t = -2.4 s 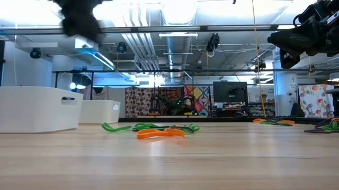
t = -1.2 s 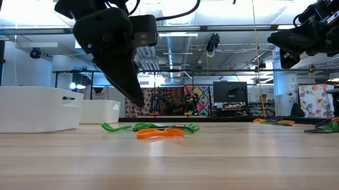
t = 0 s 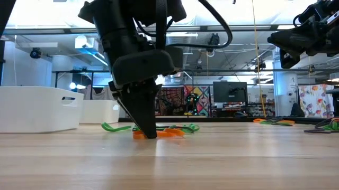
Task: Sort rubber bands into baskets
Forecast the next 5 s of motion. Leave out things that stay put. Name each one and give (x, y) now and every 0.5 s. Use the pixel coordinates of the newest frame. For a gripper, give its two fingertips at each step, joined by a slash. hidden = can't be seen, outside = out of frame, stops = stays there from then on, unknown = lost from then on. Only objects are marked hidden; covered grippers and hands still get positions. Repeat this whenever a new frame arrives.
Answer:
orange rubber band: (154, 134) (120, 119) (66, 67) hidden hidden hidden hidden hidden hidden hidden hidden
orange rubber band: (174, 132) (165, 133) (167, 134) (167, 134) (167, 134) (167, 134) (167, 134) (167, 134) (167, 134) (165, 135) (158, 129)
robot's left gripper: (142, 154)/(143, 155) (125, 104)/(125, 104) (60, 70)/(60, 70) (27, 116)/(27, 116) (30, 105)/(34, 107) (82, 64)/(90, 59) (149, 43)/(154, 26) (155, 106)/(151, 102) (172, 134)/(172, 137) (166, 136)/(167, 138) (170, 137)/(171, 138)

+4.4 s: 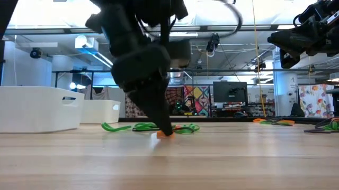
orange rubber band: (165, 135) (165, 135) (132, 108) (100, 81) (81, 64) hidden hidden hidden hidden hidden hidden
robot's left gripper: (168, 133)/(169, 135) (169, 137)/(170, 138) (171, 124)/(171, 124) (149, 59)/(149, 59) (69, 65)/(69, 65) (42, 113)/(42, 113) (44, 96)/(47, 97) (101, 77)/(111, 69) (98, 115)/(106, 116) (102, 127)/(108, 128) (109, 121)/(110, 121)

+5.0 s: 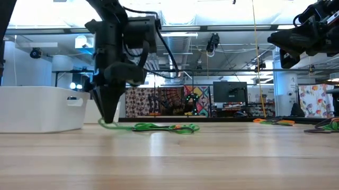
green rubber band: (114, 125) (114, 84) (110, 70) hidden hidden hidden hidden hidden hidden hidden hidden
robot's left gripper: (109, 121)/(110, 121) (116, 75)/(116, 75) (98, 74)/(98, 74) (85, 96)/(85, 96) (86, 106)/(86, 106) (85, 110)/(85, 110) (83, 97)/(87, 99) (124, 58)/(129, 54) (157, 49)/(162, 42) (164, 66)/(166, 59) (160, 96)/(162, 93)

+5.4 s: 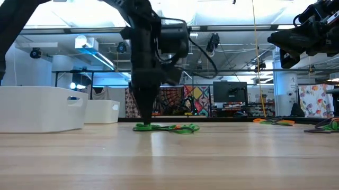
green rubber band: (145, 127) (146, 127) (145, 127) (144, 127) (147, 124) (156, 84) (131, 75) (103, 94) hidden hidden hidden
robot's left gripper: (147, 123)/(148, 123) (147, 122)/(147, 123) (149, 103)/(149, 103) (136, 123)/(139, 123) (139, 128)/(140, 128) (155, 78)/(155, 78) (127, 68)/(127, 68) (93, 94)/(93, 94) (91, 104)/(91, 104) (93, 109)/(93, 109) (86, 102)/(91, 104)

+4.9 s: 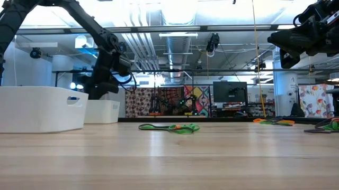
green rubber band: (155, 127) (155, 127) (155, 127) (155, 127) (156, 128) (155, 125) (139, 103) (111, 89) hidden hidden hidden
robot's left gripper: (88, 104)/(91, 105) (112, 86)/(120, 85) (141, 97)/(151, 94) (133, 127)/(144, 128) (135, 128)/(146, 129) (145, 128)/(145, 128) (131, 94)/(131, 94) (102, 83)/(102, 83) (85, 101)/(85, 101) (81, 99)/(83, 101) (82, 88)/(90, 92)

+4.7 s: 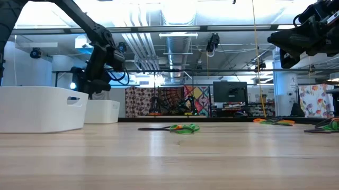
green rubber band: (190, 128) (190, 128) (190, 128) (190, 128) (190, 128) (190, 128) (187, 123) (174, 100) (160, 77) (102, 85) hidden
robot's left gripper: (80, 96)/(85, 99) (86, 85)/(95, 88) (114, 65)/(121, 60) (164, 64)/(172, 55) (193, 86)/(203, 81) (195, 109)/(204, 110) (188, 126)/(196, 131) (186, 116)/(186, 116) (163, 76)/(163, 76) (104, 84)/(104, 84) (93, 107)/(93, 107)

